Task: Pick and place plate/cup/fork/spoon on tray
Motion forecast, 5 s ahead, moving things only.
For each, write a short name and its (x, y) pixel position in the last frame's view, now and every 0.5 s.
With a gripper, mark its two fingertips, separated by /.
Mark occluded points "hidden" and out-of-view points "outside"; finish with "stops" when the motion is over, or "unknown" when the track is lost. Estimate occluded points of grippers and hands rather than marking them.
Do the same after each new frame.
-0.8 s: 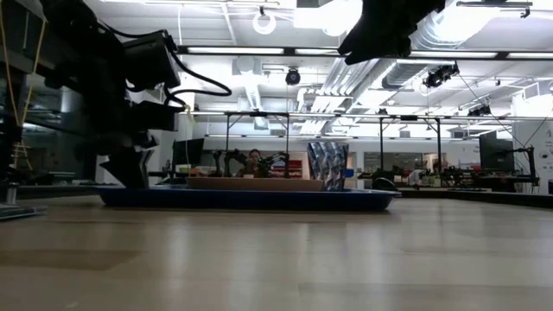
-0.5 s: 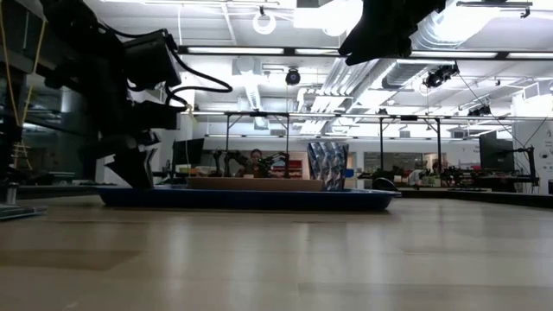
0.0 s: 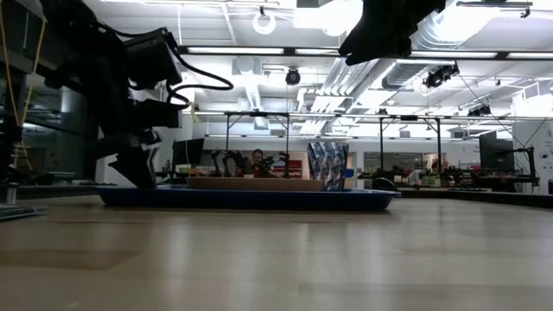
robot's left gripper: (155, 194)/(155, 194) (205, 106)/(205, 106) (189, 11)/(189, 11) (144, 40)/(144, 40) (144, 62)/(144, 62) (145, 66)/(145, 66) stops
robot's right gripper: (340, 54)/(346, 64) (340, 55)/(346, 64) (340, 54)/(346, 64) (342, 55)/(347, 64) (379, 69)/(381, 77) (418, 76)/(418, 76) (418, 91)/(418, 91) (430, 92)/(430, 92) (429, 88)/(429, 88) (426, 95)/(426, 95) (426, 95)/(426, 95)

